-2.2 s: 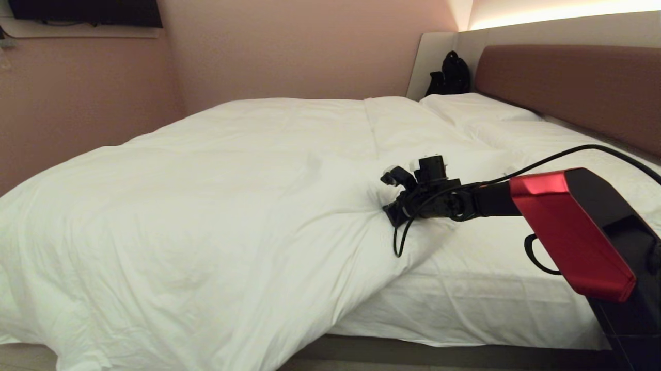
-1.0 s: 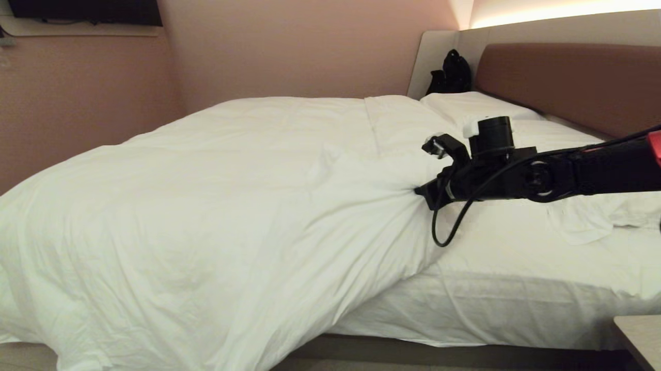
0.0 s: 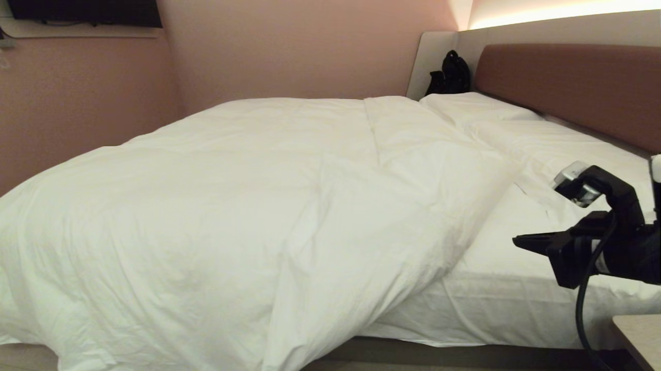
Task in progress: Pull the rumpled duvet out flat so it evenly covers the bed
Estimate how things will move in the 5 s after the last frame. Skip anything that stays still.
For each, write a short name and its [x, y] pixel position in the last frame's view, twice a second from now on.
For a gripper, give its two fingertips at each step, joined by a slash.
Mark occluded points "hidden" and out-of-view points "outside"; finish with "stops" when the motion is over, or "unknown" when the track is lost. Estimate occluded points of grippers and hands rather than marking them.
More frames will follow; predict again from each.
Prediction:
robot's right gripper: [514, 240]/[514, 240] [516, 208]/[516, 208] [463, 151]/[463, 151] [407, 145]/[414, 141] [377, 153]/[402, 140] [356, 173]/[385, 155] [348, 189]/[379, 169] [347, 211]/[376, 191] [356, 225]/[378, 209] [364, 223]/[375, 215] [371, 202]/[373, 200]

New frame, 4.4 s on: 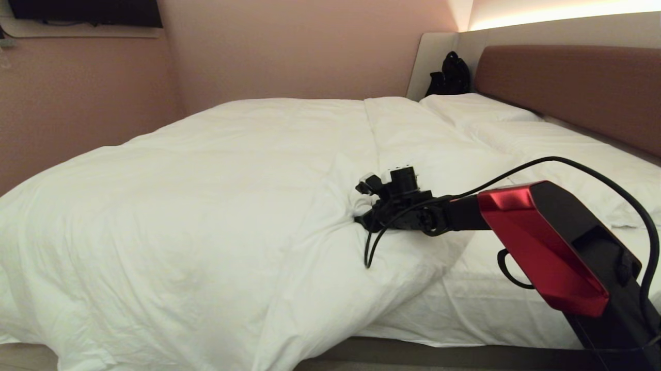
white duvet: [244, 220] [245, 219] [247, 219] [249, 219] [263, 226] [275, 232] [283, 235] [287, 237] [290, 239] [294, 240] [299, 241]
robot's right gripper: [363, 224]/[375, 215] [370, 207]/[373, 205] [375, 183]/[376, 183] [399, 198]/[401, 197] [452, 230]/[454, 229] [499, 269]/[501, 267] [514, 292]/[515, 291] [507, 298]/[531, 279] [528, 281]/[568, 248] [544, 212]/[587, 184] [512, 175]/[512, 174]

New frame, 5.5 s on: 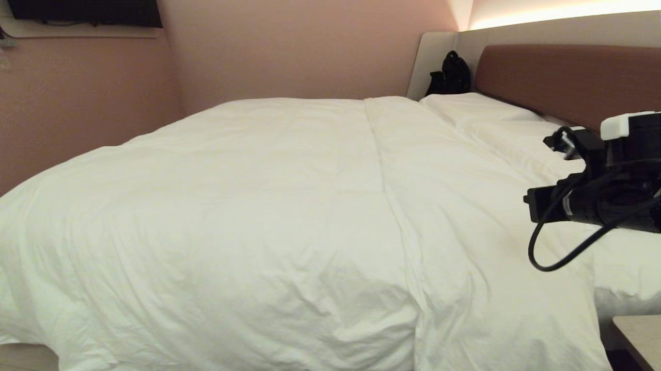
robot's right gripper: [527, 200]/[527, 200] [546, 197]/[546, 197] [524, 167]/[524, 167] [508, 202]/[509, 202] [525, 250]/[526, 250] [553, 256]/[553, 256] [578, 278]/[579, 278] [604, 269]/[604, 269] [580, 218]/[581, 218] [525, 227]/[525, 227] [500, 243]/[500, 243]

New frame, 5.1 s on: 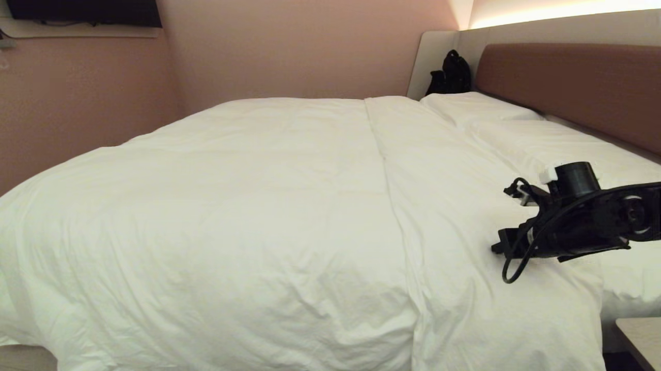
robot's right gripper: [494, 250]/[494, 250] [467, 273]/[467, 273] [438, 281]/[438, 280] [430, 272]/[430, 272] [481, 246]/[481, 246] [519, 243]/[520, 243] [553, 295]/[553, 295] [541, 305]/[541, 305] [536, 302]/[536, 302] [547, 309]/[548, 310] [571, 337]/[572, 337]

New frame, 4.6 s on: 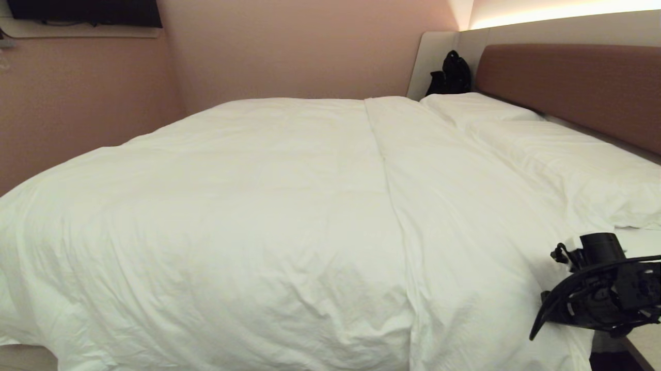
robot's right gripper: [552, 317]/[553, 317] [579, 338]/[579, 338] [582, 368]/[583, 368] outside outside outside outside outside [623, 267]/[623, 267] [635, 273]/[635, 273] [633, 260]/[633, 260]

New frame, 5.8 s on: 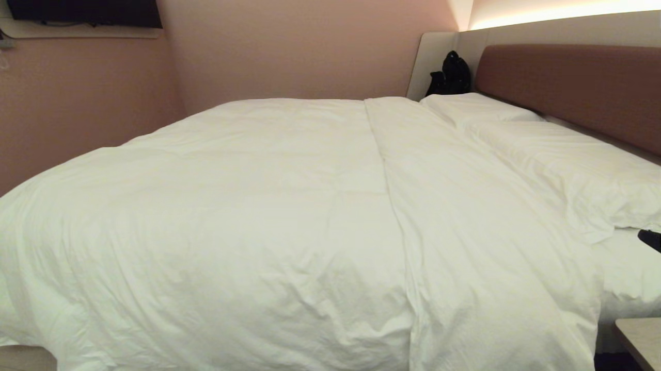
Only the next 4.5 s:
robot's right gripper: [640, 236]/[640, 236] [654, 226]/[654, 226] outside outside outside outside outside outside outside outside

